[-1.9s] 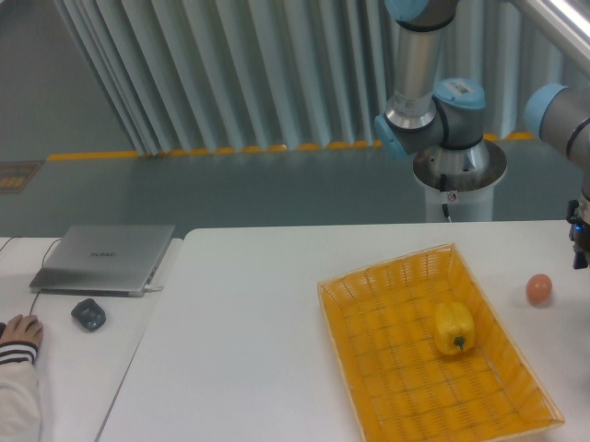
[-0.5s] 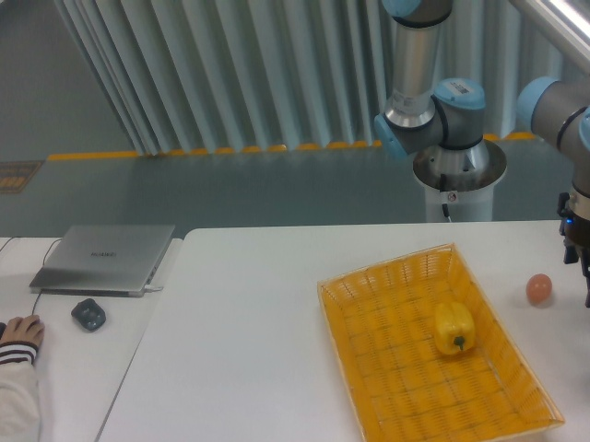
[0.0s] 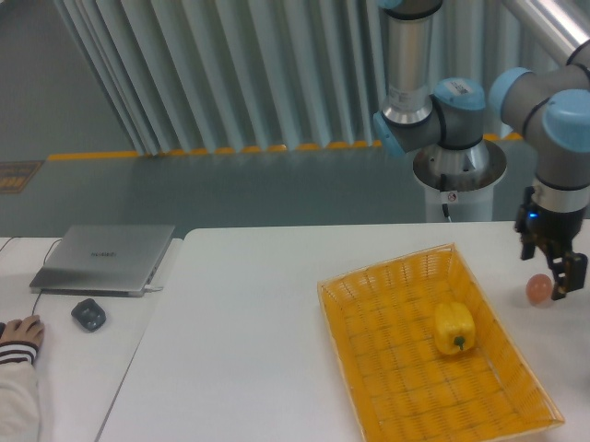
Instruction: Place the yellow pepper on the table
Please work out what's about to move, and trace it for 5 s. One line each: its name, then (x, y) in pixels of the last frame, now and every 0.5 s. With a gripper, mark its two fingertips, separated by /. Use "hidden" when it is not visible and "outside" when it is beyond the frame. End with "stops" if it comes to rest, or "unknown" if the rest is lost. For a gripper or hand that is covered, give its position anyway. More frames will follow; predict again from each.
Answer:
gripper: (559, 297)/(529, 261) (500, 296)/(459, 267) (491, 312)/(442, 292) (471, 323)/(423, 305) (476, 324)/(427, 307) (484, 329)/(435, 313) (485, 339)/(436, 322) (487, 339)/(438, 323) (469, 328)/(419, 315) (476, 325)/(425, 318) (480, 332)/(429, 328)

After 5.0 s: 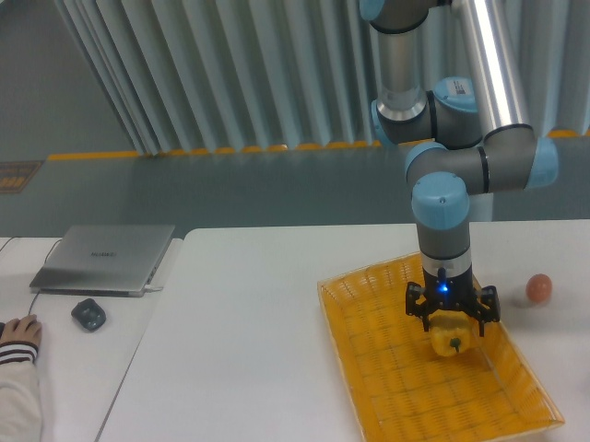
yellow bell pepper: (450, 330) (454, 329) (441, 324) (457, 312) (480, 298) (538, 288) (588, 283) hidden hidden hidden hidden
gripper: (480, 332)/(429, 328) (482, 338)/(436, 334) (464, 337)/(437, 334) (443, 311)/(415, 308) (485, 311)/(456, 307) (585, 294)/(552, 288) outside outside outside outside outside

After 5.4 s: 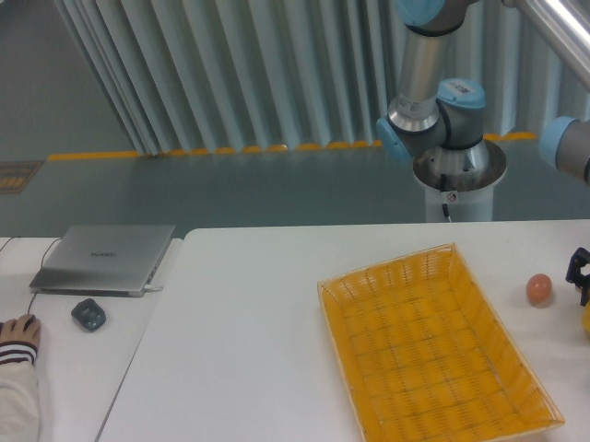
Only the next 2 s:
gripper: outside outside/(581, 295) outside/(546, 273) outside/(581, 259) outside

